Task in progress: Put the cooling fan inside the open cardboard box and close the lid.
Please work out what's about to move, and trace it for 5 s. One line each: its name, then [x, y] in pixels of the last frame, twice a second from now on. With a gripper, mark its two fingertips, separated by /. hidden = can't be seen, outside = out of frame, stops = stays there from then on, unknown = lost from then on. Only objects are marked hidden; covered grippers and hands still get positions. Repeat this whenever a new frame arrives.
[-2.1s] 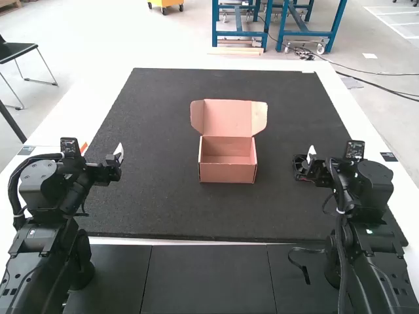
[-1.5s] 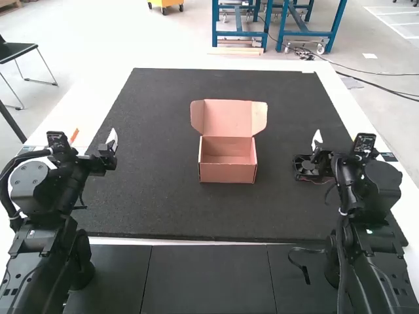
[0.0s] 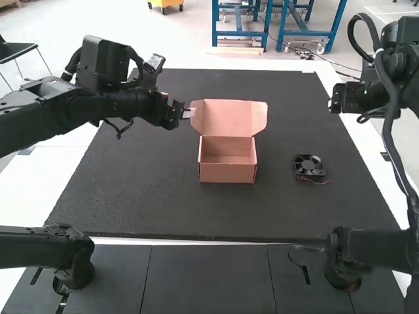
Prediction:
black cooling fan: [309, 167] [309, 167] [309, 167] [309, 167] [309, 167] [309, 167] [309, 167] [309, 167] [311, 168] [312, 167] [312, 150]
robot's left gripper: [164, 100]/[190, 111] [156, 109]/[183, 120] [158, 108]/[184, 121] [158, 107]/[185, 121] [158, 108]/[185, 121] [158, 108]/[185, 121] [158, 108]/[185, 121] [158, 109]/[184, 122] [157, 111]/[184, 124] [141, 112]/[168, 124] [137, 108]/[164, 120]
robot's right gripper: [334, 110]/[369, 111] [329, 141]/[360, 143] [334, 157]/[364, 159] [331, 163]/[359, 166] [328, 158]/[355, 160] [321, 159]/[346, 162] [322, 165]/[347, 168] [322, 171]/[346, 173] [324, 170]/[331, 171] [325, 167]/[325, 167] [326, 152]/[326, 152]

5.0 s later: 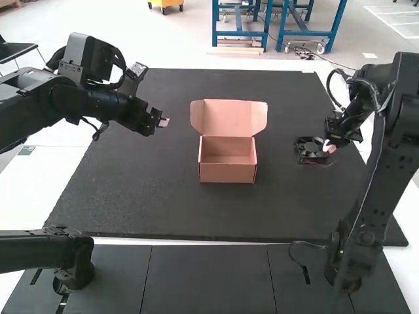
black cooling fan: [312, 150] [312, 145] [278, 145] [249, 144] [235, 155] [231, 150] [227, 145] [225, 144] [227, 145] [229, 145] [230, 149]
robot's right gripper: [326, 152]/[326, 152] [329, 149]/[329, 149] [297, 150]/[297, 150] [268, 150]/[268, 150] [254, 157]/[254, 157] [245, 163]/[245, 163] [241, 154]/[241, 154] [238, 149]/[238, 149] [243, 150]/[243, 150] [243, 147]/[243, 148] [244, 151]/[244, 151]

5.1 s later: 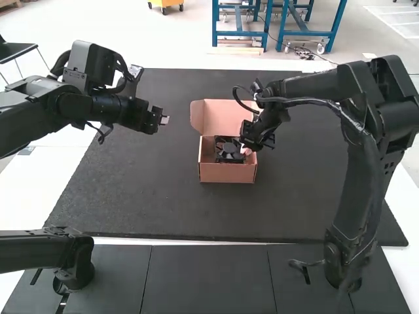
black cooling fan: [230, 150] [229, 152] [226, 158] stops
robot's left gripper: [135, 111]/[164, 118] [135, 111]/[164, 118] [136, 109]/[166, 116] [148, 107]/[177, 112] [145, 118]/[173, 121] [145, 115]/[173, 116] [151, 112]/[179, 114] [159, 110]/[185, 110] [173, 116]/[199, 116] stops
robot's right gripper: [244, 153]/[244, 153] [243, 155]/[243, 155] [231, 141]/[248, 147] [252, 105]/[270, 105] [262, 113]/[281, 111] [256, 119]/[273, 118] [255, 108]/[271, 107] [254, 108]/[271, 108] [253, 104]/[268, 105] [257, 102]/[264, 102] [255, 109]/[262, 110]

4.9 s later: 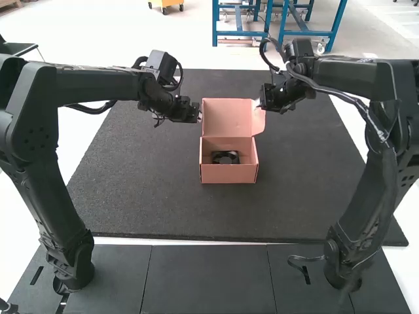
robot's left gripper: [173, 118]/[198, 118] [172, 118]/[198, 118] [172, 119]/[198, 118] [172, 119]/[198, 119] [172, 119]/[198, 119] [171, 121]/[197, 121] [171, 119]/[197, 119] [170, 119]/[196, 120] [178, 125]/[204, 126] [175, 125]/[201, 127] [171, 118]/[198, 119]
robot's right gripper: [256, 108]/[263, 108] [256, 110]/[261, 110] [257, 109]/[261, 109] [261, 110]/[261, 110] [261, 113]/[261, 113] [261, 117]/[261, 117] [256, 122]/[256, 122] [257, 127]/[257, 127] [258, 130]/[258, 130] [256, 135]/[256, 135] [257, 142]/[257, 142]

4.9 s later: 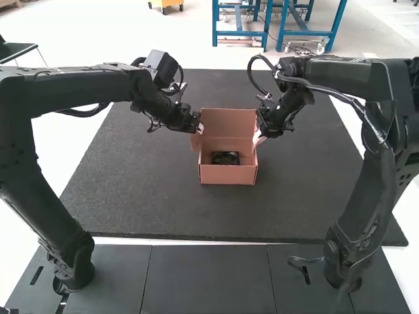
cardboard box with hinged lid: [227, 147] [227, 147] [228, 147] [228, 149] [229, 151] [229, 151] [229, 152] [229, 152] [229, 154] [229, 162] [229, 162]
robot's left gripper: [173, 128]/[199, 130] [149, 110]/[177, 108] [163, 131]/[190, 133] [175, 134]/[201, 137] [173, 139]/[199, 143] [160, 148]/[186, 155] [150, 111]/[178, 115] [168, 104]/[195, 108] [182, 113]/[208, 119] [175, 141]/[200, 149] [176, 149]/[201, 157]
robot's right gripper: [256, 142]/[256, 142] [257, 143]/[257, 143] [257, 143]/[257, 143] [257, 143]/[257, 143] [258, 150]/[258, 150] [252, 151]/[270, 149] [255, 124]/[277, 120] [269, 131]/[292, 126] [274, 136]/[299, 130] [274, 134]/[298, 129] [274, 141]/[298, 136]

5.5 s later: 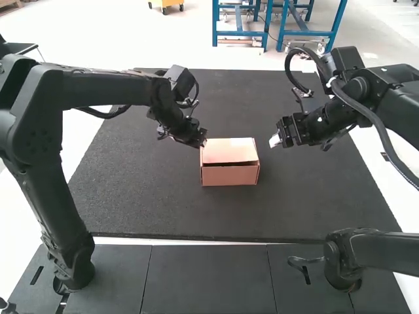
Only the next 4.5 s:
robot's left gripper: [176, 139]/[202, 146] [179, 147]/[204, 155] [169, 151]/[195, 157] [151, 122]/[177, 125] [120, 124]/[149, 125] [101, 129]/[132, 129] [91, 126]/[123, 128] [97, 136]/[127, 140] [107, 147]/[136, 156] [106, 146]/[135, 157]
robot's right gripper: [274, 145]/[298, 140] [274, 145]/[298, 140] [271, 142]/[295, 137] [293, 104]/[321, 102] [309, 113]/[341, 113] [316, 119]/[351, 119] [308, 135]/[341, 134] [300, 146]/[331, 143] [300, 153]/[331, 150] [300, 154]/[331, 150]

